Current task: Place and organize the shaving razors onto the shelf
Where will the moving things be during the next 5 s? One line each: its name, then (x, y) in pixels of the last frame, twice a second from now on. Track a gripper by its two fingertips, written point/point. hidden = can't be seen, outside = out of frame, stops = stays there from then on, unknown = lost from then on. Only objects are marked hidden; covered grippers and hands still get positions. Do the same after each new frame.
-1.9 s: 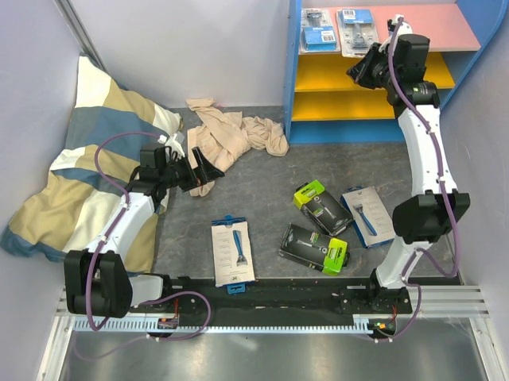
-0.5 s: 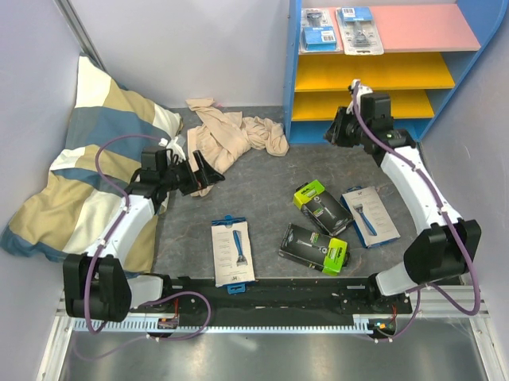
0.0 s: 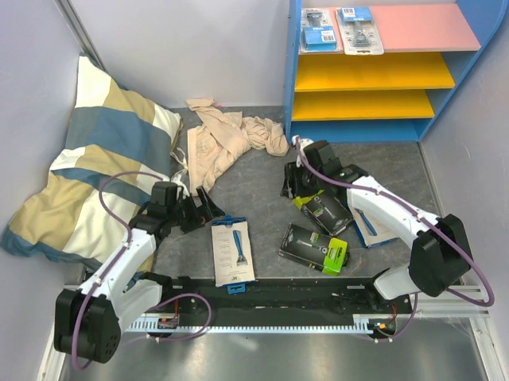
white and blue razor box: (233, 253) (233, 253) (240, 253) (245, 245) (250, 218) (255, 185) (261, 160) (264, 151) (265, 150) (268, 151) (272, 152)
robot's left gripper: (204, 223)/(223, 213) (210, 247)/(229, 237) (225, 244)/(229, 242) (231, 236)/(231, 236) (236, 210)/(236, 210) (237, 177)/(237, 177) (244, 156)/(244, 156) (248, 147)/(248, 147) (249, 146)/(249, 146) (237, 152)/(243, 136) (202, 145)/(223, 135)
robot's right gripper: (282, 193)/(294, 191) (276, 216)/(289, 212) (270, 222)/(289, 218) (269, 224)/(289, 220) (276, 201)/(296, 200) (288, 184)/(303, 187) (284, 186)/(297, 190) (274, 181)/(285, 185) (272, 175)/(277, 177) (274, 177)/(279, 179) (277, 178)/(283, 180)

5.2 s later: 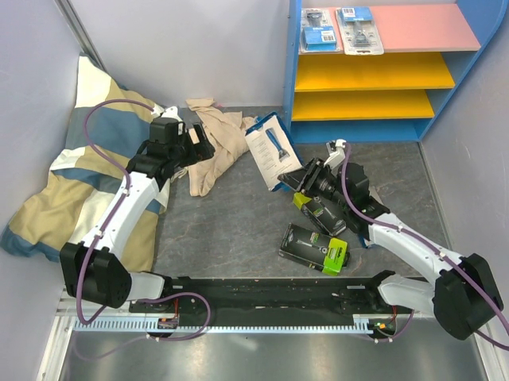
white and blue razor box: (274, 152) (300, 127) (322, 106) (336, 78) (366, 27) (400, 3) (412, 9) (405, 19) (403, 27) (405, 30) (404, 31)
robot's left gripper: (189, 157)/(213, 149) (186, 162)/(211, 156) (189, 166)/(214, 160) (191, 167)/(216, 162) (192, 170)/(216, 165) (194, 172)/(218, 167) (195, 175)/(218, 169) (195, 176)/(219, 171) (195, 177)/(219, 172) stops
robot's right gripper: (280, 177)/(285, 179) (304, 153)/(308, 156) (329, 134)/(332, 138) (335, 117)/(337, 120) (369, 56)/(370, 60) (396, 26)/(396, 33) (409, 34)/(409, 42) (405, 40)/(404, 48) (404, 38)/(402, 55) (409, 44)/(406, 64) (413, 45)/(410, 64)

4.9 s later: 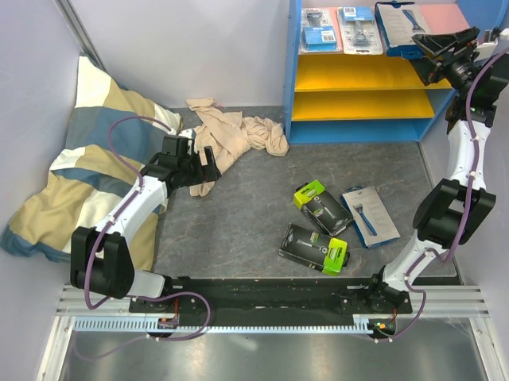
white and blue razor box: (370, 217) (370, 217) (370, 217) (370, 217) (369, 217) (347, 222) (334, 229) (340, 235) (345, 236) (350, 233) (334, 218)
black and green razor box: (323, 208) (323, 208) (323, 208) (323, 208) (322, 208) (298, 204) (286, 202) (286, 202) (285, 200) (285, 199) (267, 179)
black and green razor box: (313, 249) (313, 249) (313, 249) (313, 249) (313, 249) (311, 252) (308, 254) (307, 256) (306, 259) stops
robot's left gripper: (196, 180)/(220, 175) (204, 175)/(227, 171) (243, 170)/(262, 168) (299, 185)/(316, 186) (307, 192)/(323, 193) (307, 193)/(324, 193) (312, 207)/(329, 207) (313, 229)/(331, 229) (312, 241)/(331, 243) (325, 233)/(344, 231) (309, 202)/(327, 195)
robot's right gripper: (416, 38)/(412, 58) (393, 77)/(395, 96) (372, 123)/(385, 139) (374, 167)/(391, 185) (368, 197)/(387, 214) (340, 197)/(356, 208) (321, 199)/(336, 209) (329, 208)/(346, 219) (335, 207)/(352, 219) (340, 203)/(357, 216) (333, 198)/(349, 211)

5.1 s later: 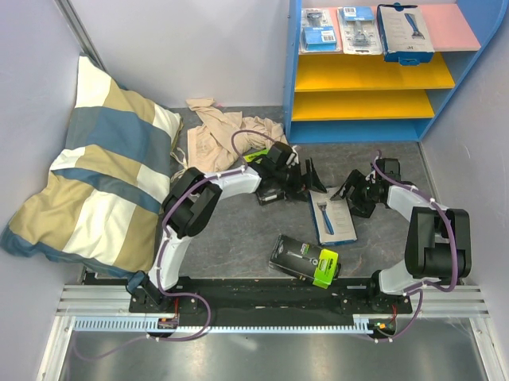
white and blue razor box: (332, 216) (332, 216) (335, 217) (329, 214) (317, 189) (322, 163) (330, 154) (335, 153) (337, 151) (339, 144) (341, 138)
black and green razor box: (265, 177) (262, 173) (260, 174) (259, 173) (251, 166) stops
robot's left gripper: (308, 200)/(325, 192) (305, 208)/(322, 202) (319, 221)/(321, 220) (317, 216)/(317, 216) (301, 194)/(301, 194) (308, 170)/(308, 170) (316, 162)/(316, 162) (320, 161)/(320, 161) (310, 172)/(312, 160) (294, 155)/(303, 149) (261, 146)/(283, 148)
robot's right gripper: (332, 198)/(348, 211) (332, 198)/(348, 211) (333, 199)/(348, 211) (334, 189)/(350, 201) (342, 169)/(359, 181) (339, 174)/(354, 185) (336, 176)/(345, 184) (342, 173)/(345, 176) (343, 175)/(346, 177) (343, 171)/(346, 174) (347, 163)/(350, 166)

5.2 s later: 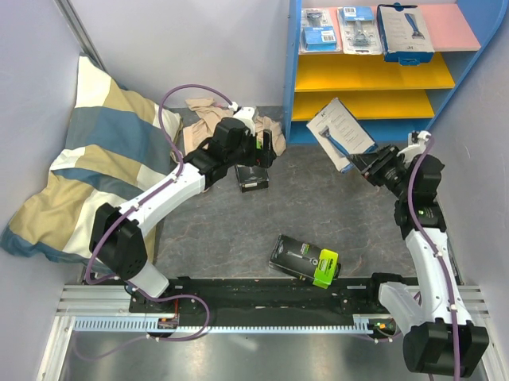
white and blue razor box: (342, 135) (355, 95) (368, 56) (413, 23) (455, 8) (466, 13) (457, 20) (451, 24) (448, 28) stops
robot's left gripper: (250, 151)/(275, 155) (247, 157)/(272, 161) (247, 159)/(271, 163) (248, 160)/(272, 165) (249, 160)/(273, 165) (250, 165)/(273, 169) (250, 169)/(274, 173) stops
robot's right gripper: (350, 156)/(353, 159) (354, 135)/(357, 137) (374, 88)/(376, 91) (417, 45)/(418, 49) (463, 29)/(463, 35) (465, 36)/(464, 42) (460, 39)/(459, 45) (449, 41)/(447, 49) (447, 37)/(444, 59) (447, 38)/(443, 64) (441, 48)/(439, 72)

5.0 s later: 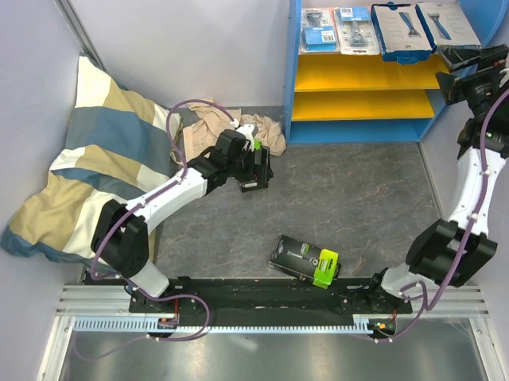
black and green razor box: (251, 165) (251, 165) (251, 165) (251, 165) (251, 165) (254, 163) (256, 164) (257, 176) (256, 188) (253, 194) (252, 193)
robot's left gripper: (248, 171)/(272, 174) (244, 171)/(267, 174) (233, 173)/(256, 171) (226, 179)/(247, 173) (231, 178)/(247, 168) (239, 171)/(247, 165) (245, 163)/(245, 163) (244, 175)/(244, 175) (248, 170)/(248, 170) (240, 178)/(249, 173) (240, 186)/(249, 183)
robot's right gripper: (440, 48)/(439, 72) (373, 92)/(389, 108) (313, 141)/(332, 151) (285, 161)/(304, 169) (281, 169)/(300, 177) (278, 170)/(296, 177) (277, 172)/(294, 180) (274, 176)/(289, 186) (267, 181)/(277, 193) (267, 188)/(277, 201) (261, 177)/(272, 189)

